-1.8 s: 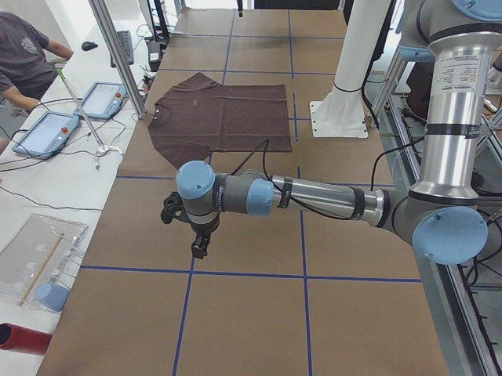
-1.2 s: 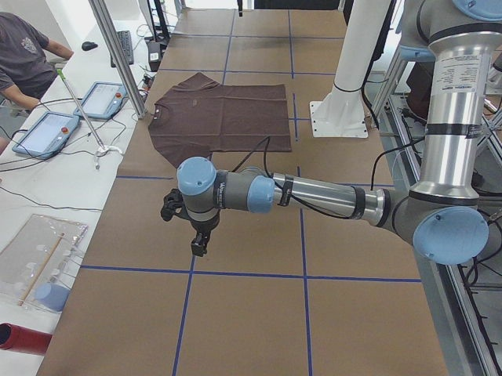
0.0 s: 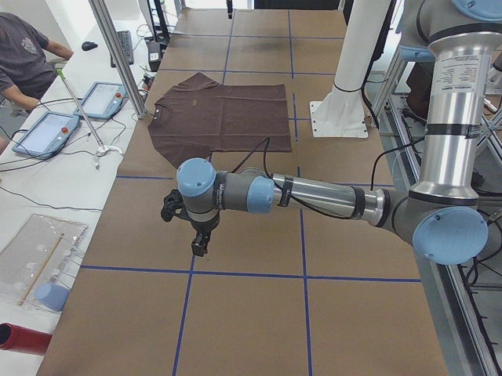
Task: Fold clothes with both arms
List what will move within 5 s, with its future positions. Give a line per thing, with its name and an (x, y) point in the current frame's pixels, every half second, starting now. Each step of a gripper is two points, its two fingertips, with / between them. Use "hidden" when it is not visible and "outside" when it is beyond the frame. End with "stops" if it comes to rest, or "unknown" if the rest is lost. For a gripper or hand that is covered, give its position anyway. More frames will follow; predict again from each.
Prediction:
robot's right gripper: (232, 20)/(231, 15) (219, 35)/(216, 29) (209, 50)/(206, 44) (200, 66)/(203, 59) (197, 73)/(201, 66) (198, 75)/(202, 69) (198, 75)/(201, 70) (199, 74)/(199, 73) (196, 74)/(197, 74) (194, 83)/(194, 83) (194, 88)/(194, 88)

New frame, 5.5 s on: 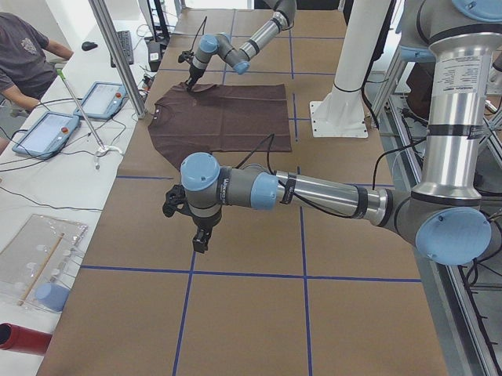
robot's left gripper: (205, 248)/(215, 222) (197, 240)/(210, 215) (191, 211)/(200, 189) (196, 185)/(202, 163) (189, 177)/(191, 159) (185, 176)/(187, 162) (184, 175)/(186, 164) (182, 173)/(183, 165) (182, 174)/(182, 167) (181, 166)/(181, 165) (181, 141)/(181, 141)
robot's right gripper: (189, 90)/(189, 90) (187, 90)/(189, 88) (200, 72)/(207, 67) (217, 61)/(224, 57) (223, 56)/(230, 52) (227, 54)/(233, 50) stops

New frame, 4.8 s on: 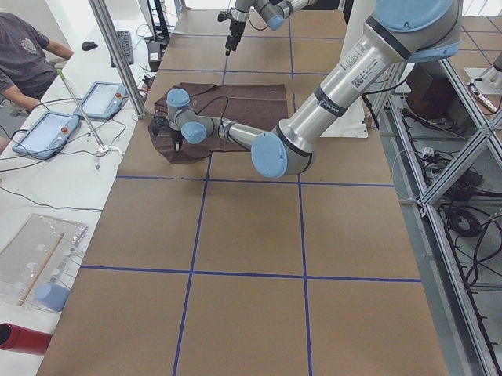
robot's left gripper: (179, 153)/(179, 152) (186, 133)/(186, 133) (187, 131)/(187, 131) (186, 131)/(186, 131) (188, 129)/(188, 126) (214, 119)/(213, 106) (241, 111)/(240, 94) (249, 113)/(247, 94) stops
robot's right gripper: (228, 56)/(234, 52) (229, 57)/(235, 53) (229, 58)/(235, 54) (229, 59)/(235, 54) (231, 60)/(236, 55) (250, 68)/(255, 64) (275, 83)/(281, 79) (277, 85)/(283, 80) (278, 87)/(283, 82) stops

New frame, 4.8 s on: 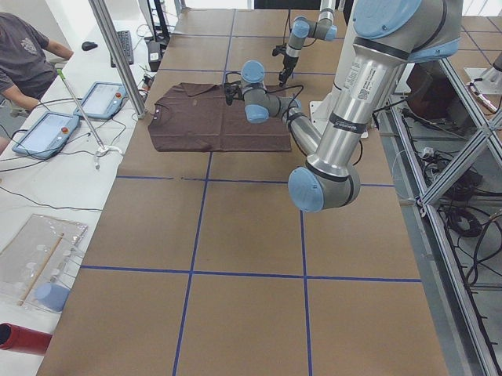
dark brown T-shirt: (220, 117) (220, 117) (220, 117) (221, 117) (223, 117) (223, 117) (223, 117) (224, 116) (229, 115) (233, 113) (236, 112)
robot's left gripper: (248, 114)/(246, 96) (248, 114)/(245, 96) (255, 119)/(252, 101) (278, 135)/(273, 120) (289, 150)/(284, 137) (290, 154)/(285, 142) (290, 153)/(286, 144) (289, 149)/(288, 148) (292, 140)/(292, 140) (307, 128)/(307, 128) (300, 117)/(300, 117)
robot's right gripper: (281, 87)/(284, 85) (282, 86)/(283, 86) (285, 85)/(285, 84) (287, 83)/(287, 83) (287, 83)/(287, 83) (287, 83)/(287, 83) (287, 83)/(287, 83) (287, 83)/(287, 83) (288, 81)/(288, 81) (301, 69)/(302, 69) (290, 64)/(290, 64)

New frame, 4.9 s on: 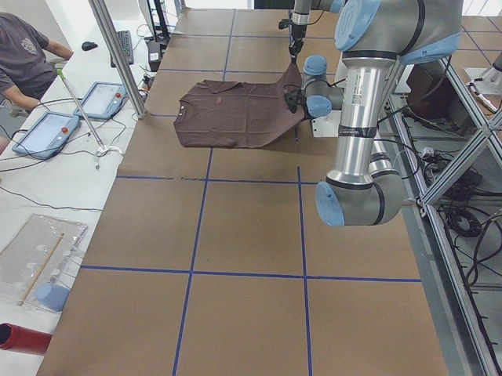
dark brown T-shirt: (238, 112) (228, 113) (219, 114) (217, 114) (214, 114) (213, 114) (213, 114) (213, 114) (213, 114) (213, 114) (220, 112)
robot's left gripper: (305, 118)/(305, 118) (260, 113)/(260, 113) (218, 122)/(217, 122) (195, 128)/(195, 127) (189, 131)/(189, 131) (189, 138)/(189, 135) (197, 136)/(196, 130) (201, 134)/(200, 127) stops
robot's right gripper: (293, 64)/(294, 64) (265, 68)/(265, 68) (229, 71)/(229, 71) (208, 70)/(208, 70) (201, 71)/(202, 71) (200, 76)/(203, 74) (211, 75)/(215, 73) (233, 81)/(238, 78) (243, 82)/(248, 79) (245, 85)/(249, 82) (247, 84)/(247, 84)

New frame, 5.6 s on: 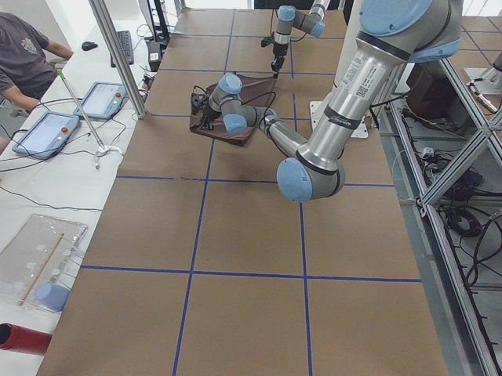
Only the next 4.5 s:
dark brown T-shirt: (234, 108) (252, 106) (264, 104) (264, 104) (264, 104) (264, 104) (264, 104) (257, 109) (246, 116) (235, 123)
robot's left gripper: (203, 129)/(202, 122) (218, 118)/(217, 110) (240, 123)/(238, 115) (252, 137)/(250, 129) (255, 140)/(252, 133) (255, 141)/(253, 137) (255, 136)/(255, 136) (247, 138)/(247, 138) (210, 139)/(210, 139) (174, 129)/(174, 129)
robot's right gripper: (277, 79)/(277, 79) (312, 82)/(313, 82) (306, 80)/(310, 76) (292, 74)/(299, 70) (290, 73)/(297, 69) (290, 73)/(297, 69) (290, 73)/(297, 69) (289, 72)/(296, 68) (285, 70)/(293, 66) (281, 68)/(289, 65)

